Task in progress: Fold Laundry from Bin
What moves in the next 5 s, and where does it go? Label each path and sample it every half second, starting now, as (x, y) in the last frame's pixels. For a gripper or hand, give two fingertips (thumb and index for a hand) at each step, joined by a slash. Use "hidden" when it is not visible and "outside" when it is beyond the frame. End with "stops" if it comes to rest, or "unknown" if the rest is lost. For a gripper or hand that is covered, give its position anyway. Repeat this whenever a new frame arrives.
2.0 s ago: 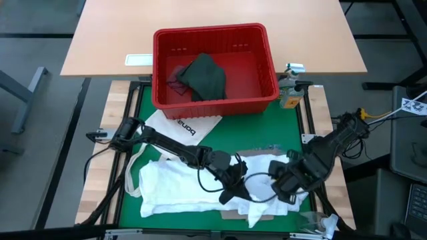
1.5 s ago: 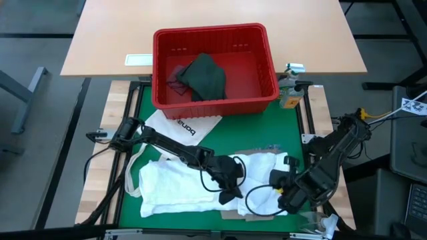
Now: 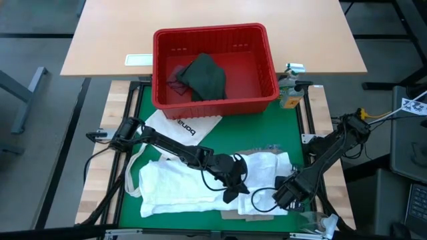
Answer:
robot's left gripper: (249, 193)/(249, 193) (248, 194)/(248, 194) (238, 199)/(238, 199) (237, 201)/(237, 201) (237, 201)/(237, 201) (237, 201)/(237, 201) (237, 201)/(237, 201) (237, 201)/(237, 201) (237, 201)/(237, 201) (239, 200)/(239, 200) (251, 189)/(251, 189)
robot's right gripper: (298, 190)/(298, 190) (280, 183)/(280, 183) (260, 181)/(260, 178) (251, 183)/(252, 175) (251, 184)/(249, 177) (251, 189)/(248, 182) (249, 187)/(249, 186) (249, 188)/(248, 183) (249, 188)/(248, 183) (253, 187)/(253, 187) (268, 176)/(268, 176)

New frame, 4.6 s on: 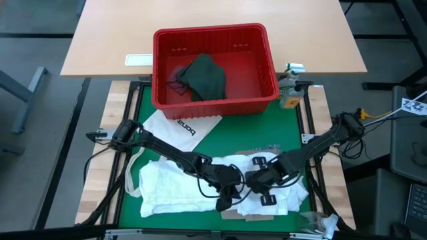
robot's left gripper: (240, 199)/(240, 199) (253, 184)/(253, 184) (257, 166)/(257, 167) (253, 168)/(252, 173) (242, 186)/(243, 191) (242, 181)/(243, 187) (245, 187)/(245, 192) (246, 189)/(246, 189) (244, 179)/(244, 179) (237, 168)/(237, 168) (233, 164)/(233, 164)
robot's right gripper: (255, 187)/(255, 187) (272, 173)/(272, 173) (281, 166)/(281, 166) stops

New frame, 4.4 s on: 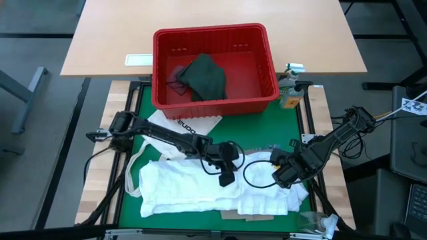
robot's left gripper: (237, 170)/(237, 170) (235, 167)/(235, 167) (233, 163)/(233, 163) (233, 163)/(233, 163) (233, 164)/(233, 164) (233, 164)/(233, 164) (233, 164)/(233, 164) (237, 168)/(237, 168) (238, 174)/(239, 175) (232, 171)/(232, 176) (223, 186)/(223, 189)
robot's right gripper: (282, 163)/(282, 163) (282, 163)/(282, 163) (281, 165)/(283, 162) (278, 189)/(280, 180) (280, 201)/(282, 191) (277, 200)/(279, 191) (275, 194)/(275, 193) (286, 196)/(286, 196) (295, 197)/(295, 196) (292, 205)/(292, 204) (293, 204)/(293, 203)

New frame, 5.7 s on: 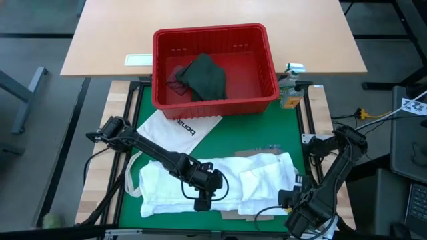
human hand: outside (28, 183)/(37, 196) outside (87, 7)/(91, 19) outside outside outside outside outside outside (398, 8)/(402, 12)
robot's left gripper: (215, 191)/(215, 196) (193, 192)/(193, 195) (175, 198)/(175, 202) (169, 200)/(172, 208) (149, 201)/(153, 208) (138, 204)/(145, 208) (145, 197)/(151, 200) (145, 196)/(151, 199) (146, 196)/(152, 199) (152, 197)/(153, 197) (160, 202)/(160, 202)
robot's right gripper: (296, 203)/(297, 195) (288, 194)/(288, 186) (278, 198)/(278, 190) (269, 194)/(269, 186) (257, 192)/(255, 184) stops

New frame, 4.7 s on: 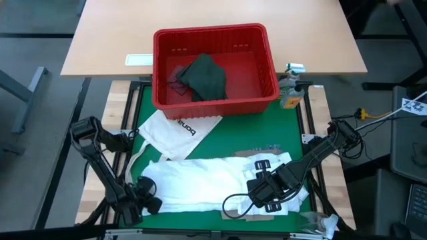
white T-shirt: (223, 185) (230, 185) (239, 184) (248, 184) (254, 184) stops
robot's left gripper: (153, 199)/(153, 199) (169, 202)/(169, 202) (204, 193)/(204, 193) (221, 190)/(221, 190) (231, 190)/(231, 190) (236, 187)/(236, 187) (240, 192)/(240, 192) (249, 184)/(249, 184) (253, 182)/(253, 185) (258, 177)/(257, 184) (258, 181)/(256, 189)
robot's right gripper: (261, 191)/(259, 183) (259, 193)/(257, 184) (263, 184)/(262, 175) (265, 181)/(263, 172) (266, 179)/(264, 170) (268, 173)/(267, 163) (268, 173)/(267, 163) stops

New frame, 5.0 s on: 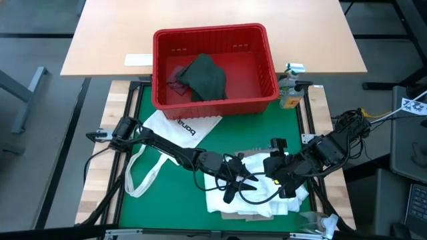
robot's left gripper: (258, 181)/(256, 189) (242, 172)/(240, 180) (208, 179)/(206, 187) (208, 181)/(205, 189) (209, 178)/(207, 186) (209, 178)/(207, 186) (209, 178)/(207, 185) (209, 178)/(207, 185) (207, 177)/(206, 185) (195, 182)/(197, 188) (194, 176)/(198, 181)
robot's right gripper: (265, 175)/(264, 165) (257, 183)/(255, 173) (235, 202)/(231, 193) (232, 200)/(229, 193) (243, 182)/(241, 175) (265, 161)/(265, 153) (260, 166)/(260, 158) (260, 168)/(260, 160) (277, 169)/(277, 161) (274, 178)/(273, 170) (269, 181)/(268, 173)

